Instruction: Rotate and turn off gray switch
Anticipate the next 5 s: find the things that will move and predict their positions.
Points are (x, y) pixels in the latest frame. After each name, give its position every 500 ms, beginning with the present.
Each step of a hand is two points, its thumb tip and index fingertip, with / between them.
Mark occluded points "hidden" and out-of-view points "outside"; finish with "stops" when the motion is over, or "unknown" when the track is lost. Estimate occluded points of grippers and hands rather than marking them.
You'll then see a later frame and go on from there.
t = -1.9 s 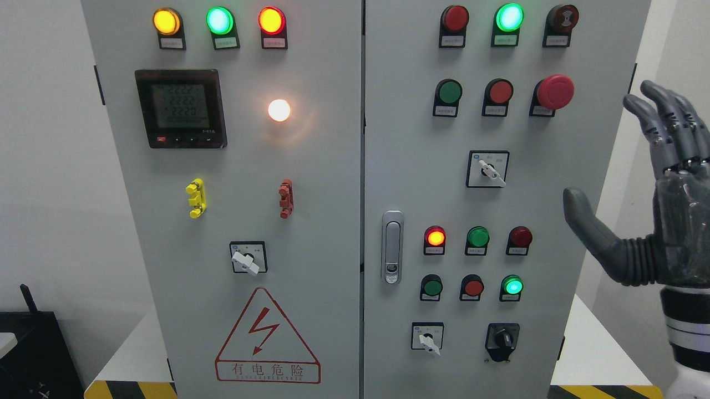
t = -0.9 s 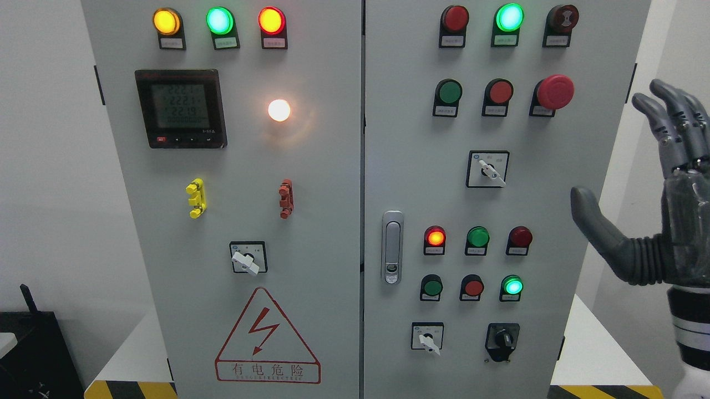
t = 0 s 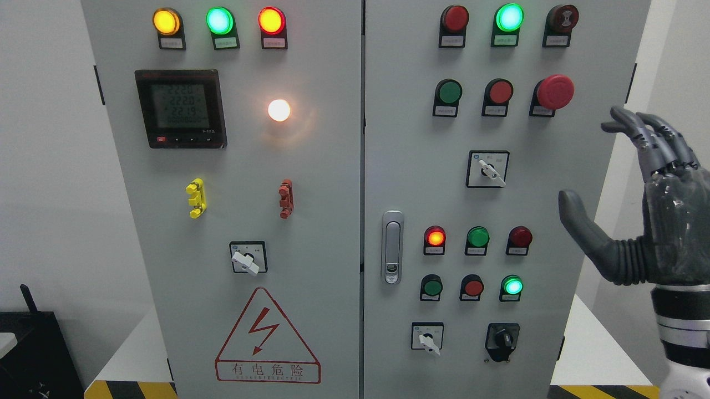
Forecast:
gray five-fingered robot hand: (566, 194)/(603, 126) (553, 196)/(579, 135) (534, 198)/(563, 146) (515, 200)/(547, 157) (502, 199)/(535, 166) (498, 192)/(529, 170) (492, 186)/(522, 174) (486, 182)/(517, 171) (480, 182)/(512, 171) (477, 181)/(510, 173) (474, 181)/(508, 174)

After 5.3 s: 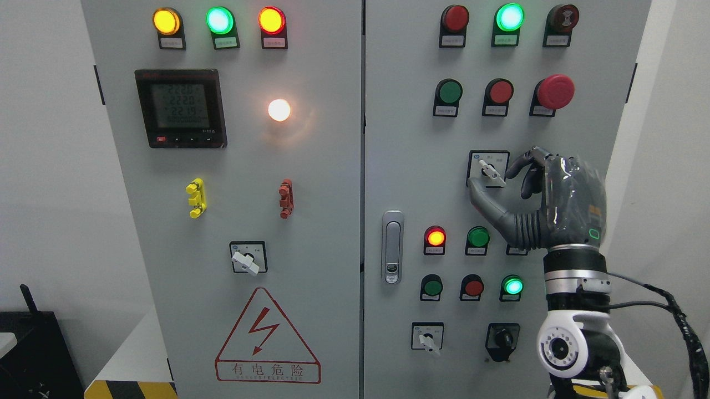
gray five-fingered robot hand: (473, 181)/(507, 175) (470, 180)/(505, 175) (473, 175)/(504, 174) (474, 174)/(504, 174) (476, 173)/(504, 175) (478, 173)/(505, 177) (478, 172)/(505, 178) (476, 171)/(503, 178) (475, 169)/(501, 178) stops

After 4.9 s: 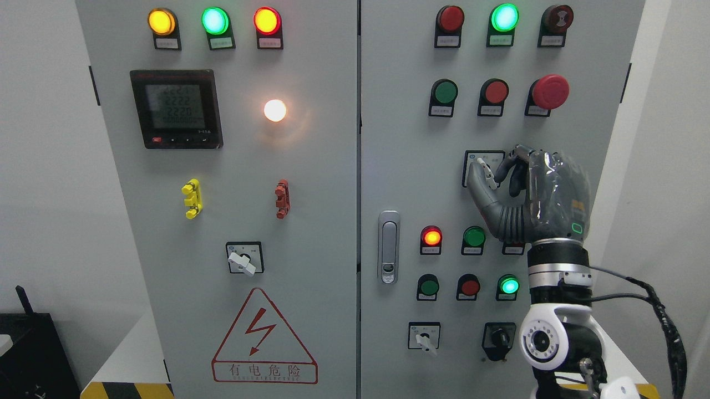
gray five-fingered robot hand: (475, 166)/(496, 178) (479, 162)/(496, 183) (478, 162)/(495, 186) (478, 162)/(495, 186) (479, 162)/(496, 187) (482, 160)/(497, 185) (485, 161)/(501, 181) (491, 160)/(509, 181) (492, 182)/(509, 190) (496, 230)/(512, 205) (503, 258)/(526, 217)

